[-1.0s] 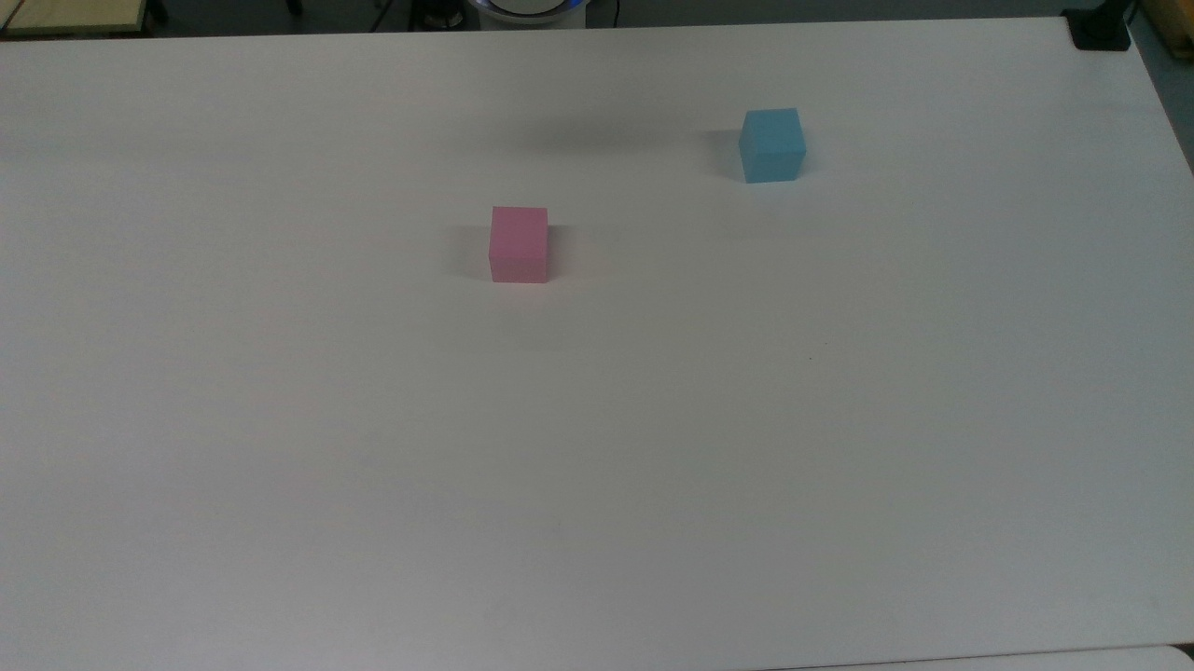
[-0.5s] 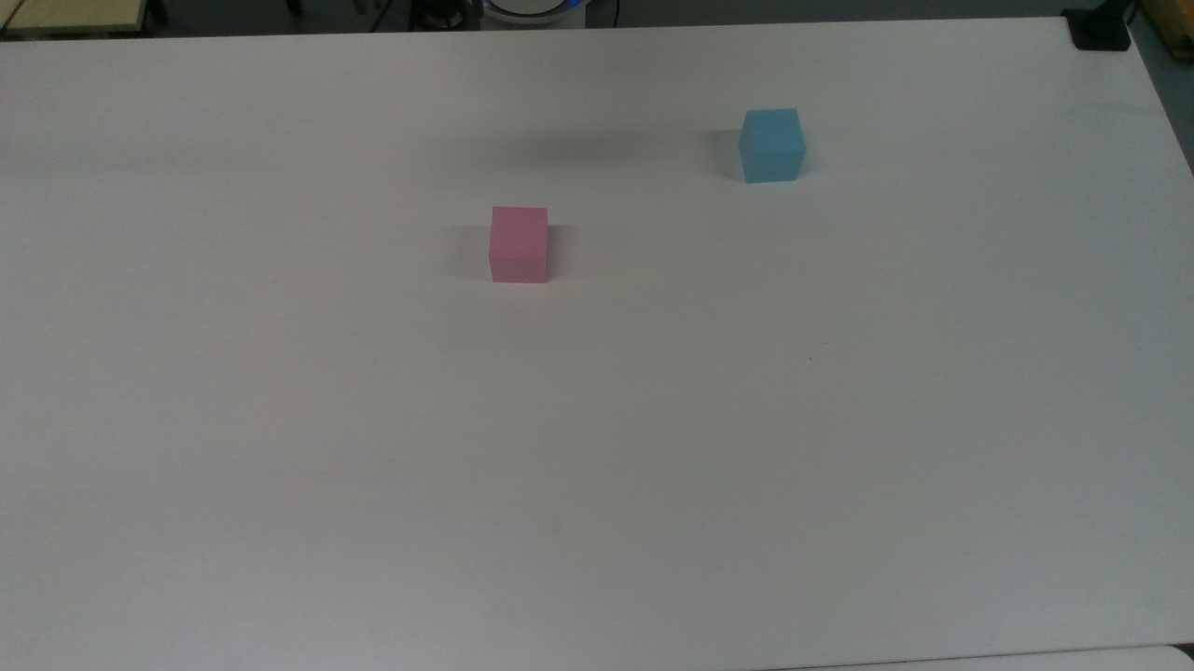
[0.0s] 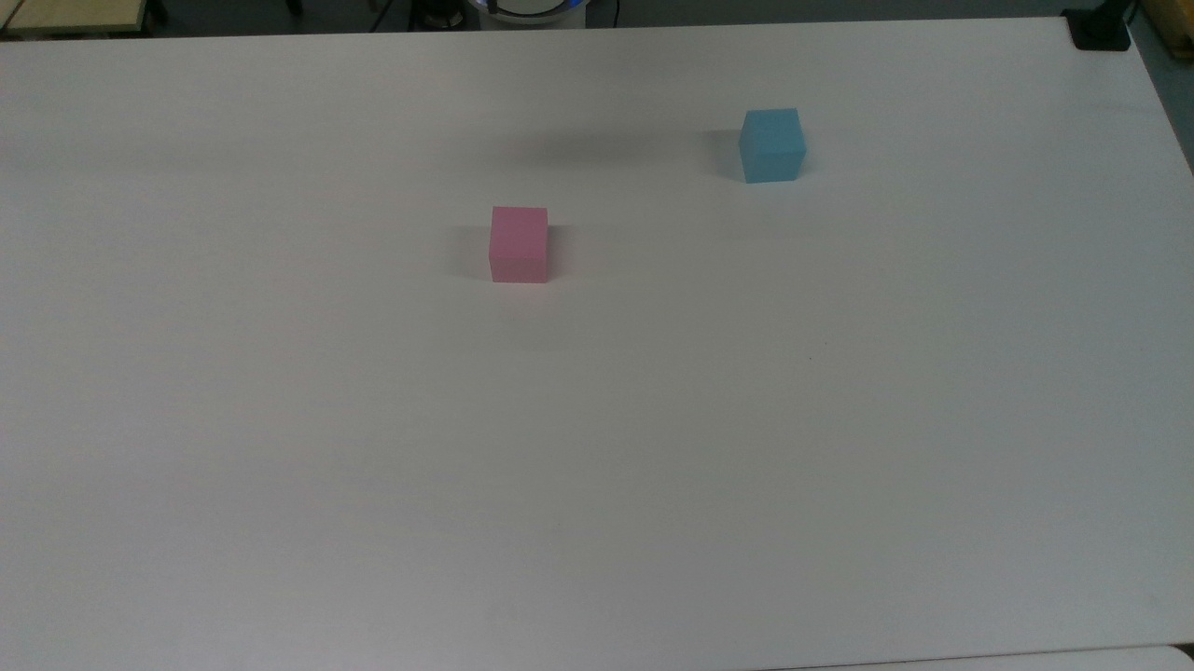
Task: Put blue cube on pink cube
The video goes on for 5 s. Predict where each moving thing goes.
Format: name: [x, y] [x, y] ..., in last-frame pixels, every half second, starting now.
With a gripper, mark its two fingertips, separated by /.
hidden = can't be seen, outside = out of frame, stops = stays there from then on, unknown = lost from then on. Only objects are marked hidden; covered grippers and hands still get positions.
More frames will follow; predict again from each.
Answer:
blue cube: [772, 145] [772, 145] [772, 145] [772, 145] [772, 145] [772, 145] [769, 145] [797, 90] [837, 6] [672, 44] [516, 81]
black two-finger gripper: outside outside outside [766, 31]/[856, 36] [742, 112]/[824, 115] [732, 138]/[809, 141] [739, 148]/[801, 140] [759, 110]/[825, 97] outside [599, 50]/[679, 35] [476, 83]/[553, 89]

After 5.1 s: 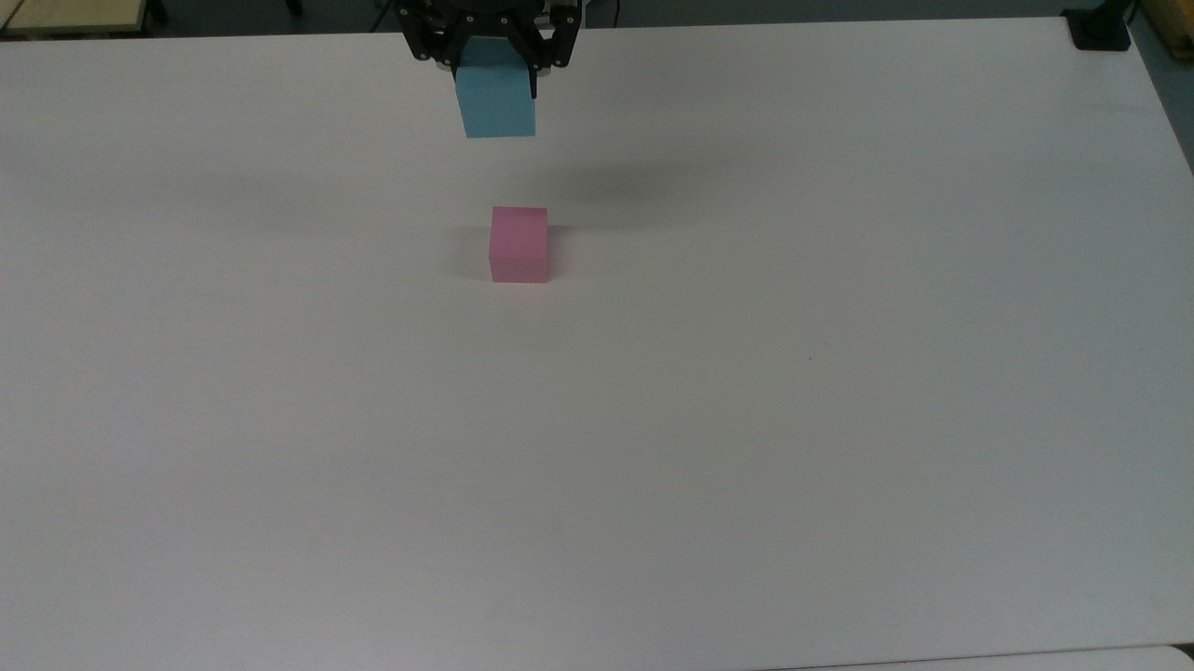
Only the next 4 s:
blue cube: [496, 86] [504, 173] [514, 200] [515, 211] stops
black two-finger gripper: [457, 88]/[534, 97] [471, 175]/[540, 180] [483, 203]/[546, 209] [483, 212]/[545, 222] [474, 213]/[554, 223] [466, 171]/[560, 184] [455, 35]/[571, 45] [417, 30]/[544, 31] [386, 28]/[508, 28]

